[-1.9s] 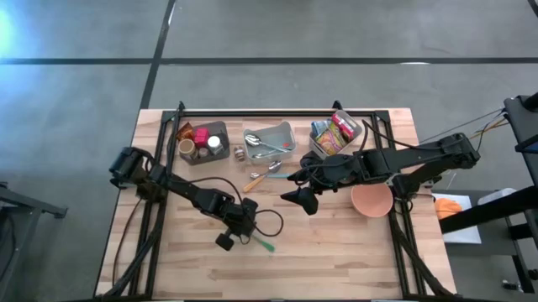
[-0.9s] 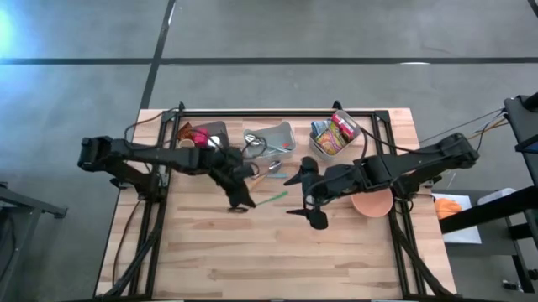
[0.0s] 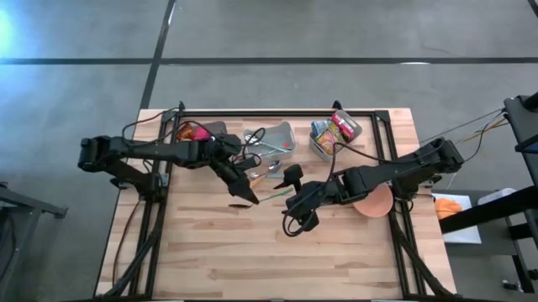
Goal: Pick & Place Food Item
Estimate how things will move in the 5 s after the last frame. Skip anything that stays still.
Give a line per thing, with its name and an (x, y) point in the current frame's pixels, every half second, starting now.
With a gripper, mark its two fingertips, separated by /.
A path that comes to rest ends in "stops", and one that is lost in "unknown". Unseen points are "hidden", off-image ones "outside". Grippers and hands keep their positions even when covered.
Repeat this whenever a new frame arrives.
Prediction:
green-handled spoon: (260, 200) (261, 200) (261, 200) (261, 199) (262, 197) (274, 169) (279, 144) (274, 141) (270, 142) stops
robot's left gripper: (257, 204)/(257, 204) (258, 203)/(258, 203) (259, 203)/(259, 203) (260, 202)/(260, 203) (267, 186)/(266, 188) (253, 164)/(247, 167) (244, 159)/(237, 163) stops
robot's right gripper: (282, 212)/(275, 189) (279, 204)/(275, 191) (277, 197)/(276, 193) (276, 196)/(276, 196) (277, 197)/(277, 197) (280, 172)/(280, 172) (283, 148)/(283, 148) stops

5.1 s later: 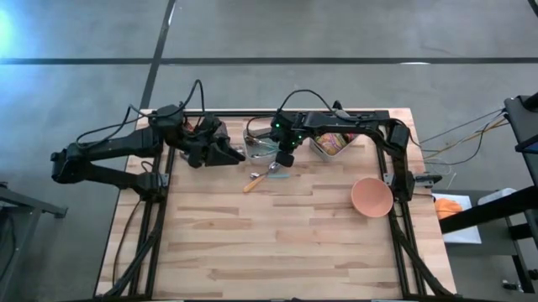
robot's left gripper: (245, 160)/(239, 163) (245, 160)/(239, 163) (245, 160)/(239, 163) (245, 160)/(239, 163) (245, 160)/(239, 163) (245, 160)/(239, 163) (245, 160)/(239, 163) (243, 166)/(242, 170) (239, 167)/(243, 172) (239, 173)/(245, 181) (240, 183)/(243, 190)
robot's right gripper: (281, 150)/(281, 150) (279, 153)/(280, 153) (280, 153)/(280, 153) (280, 153)/(280, 153) (279, 156)/(280, 150) (278, 158)/(280, 148) (278, 155)/(280, 145) (280, 146)/(281, 140) (282, 145)/(282, 144) (286, 154)/(289, 144) (291, 152)/(295, 140)

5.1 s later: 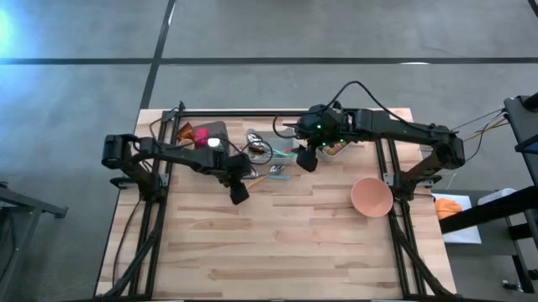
robot's left gripper: (240, 184)/(244, 191) (247, 182)/(249, 189) (245, 182)/(248, 193) (246, 177)/(248, 191) (244, 179)/(246, 191) (248, 185)/(248, 187) (248, 189)/(248, 190) (275, 176)/(278, 187) (287, 180)/(290, 191) (255, 186)/(258, 197) (256, 188)/(257, 192)
robot's right gripper: (292, 151)/(296, 139) (293, 152)/(297, 140) (293, 152)/(297, 140) (293, 153)/(297, 141) (294, 155)/(298, 143) (295, 156)/(298, 144) (295, 156)/(298, 144) (297, 161)/(300, 149) (304, 154)/(307, 141) stops

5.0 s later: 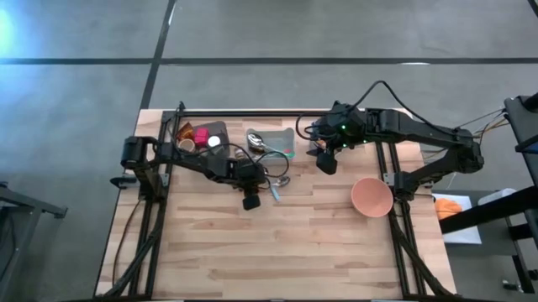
orange-handled spoon: (267, 185) (265, 187) (272, 176) (280, 138) (279, 127) (279, 128) (279, 129) (282, 123) (285, 117) (278, 125) (272, 132)
robot's left gripper: (256, 188)/(257, 192) (256, 190)/(256, 191) (261, 182)/(262, 184) (273, 151)/(273, 152) (273, 141)/(273, 142) (274, 142)/(274, 144) (274, 141)/(274, 142) (274, 141)/(274, 142) (250, 153)/(250, 158) (219, 156)/(219, 162) (213, 160)/(214, 165)
robot's right gripper: (307, 154)/(310, 141) (307, 154)/(310, 142) (307, 143)/(313, 132) (301, 135)/(306, 124) (283, 142)/(286, 131) (269, 138)/(272, 126) (270, 134)/(271, 129) (271, 133)/(271, 131) (282, 117)/(283, 115) (277, 129)/(278, 128) (266, 132)/(267, 131)

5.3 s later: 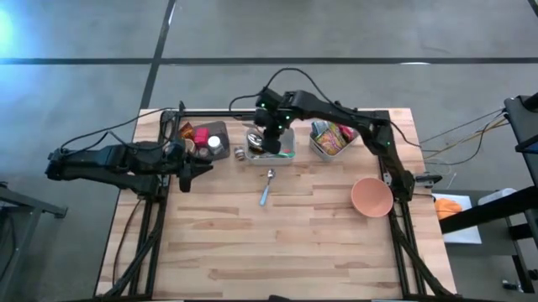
orange-handled spoon: (268, 137) (268, 141) (269, 145) (270, 147) stops
robot's left gripper: (212, 162)/(213, 167) (212, 163)/(213, 168) (212, 163)/(213, 167) (212, 163)/(213, 167) (212, 163)/(213, 167) (212, 163)/(213, 167) (212, 163)/(213, 167) (212, 163)/(213, 167) (211, 164)/(213, 168) (211, 164)/(213, 167) (207, 174)/(208, 177)
robot's right gripper: (264, 139)/(264, 137) (269, 149)/(269, 147) (273, 153)/(273, 152) (273, 154)/(274, 152) (272, 153)/(273, 151) (272, 154)/(273, 151) (271, 156)/(274, 148) (269, 150)/(272, 141) (267, 154)/(275, 147) (262, 170)/(273, 166) (256, 186)/(268, 185)

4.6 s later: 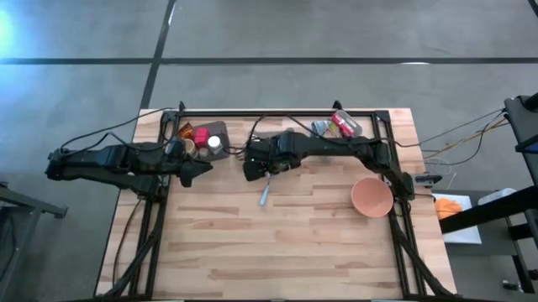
robot's left gripper: (211, 164)/(213, 167) (206, 173)/(206, 177) stops
robot's right gripper: (262, 172)/(273, 169) (257, 188)/(269, 188) (258, 193)/(269, 193) (262, 194)/(270, 194) (263, 195)/(264, 195) (263, 196)/(264, 196) (259, 196)/(267, 195) (266, 197)/(268, 196) (265, 195)/(266, 195) (260, 192)/(260, 192) (255, 189)/(256, 189)

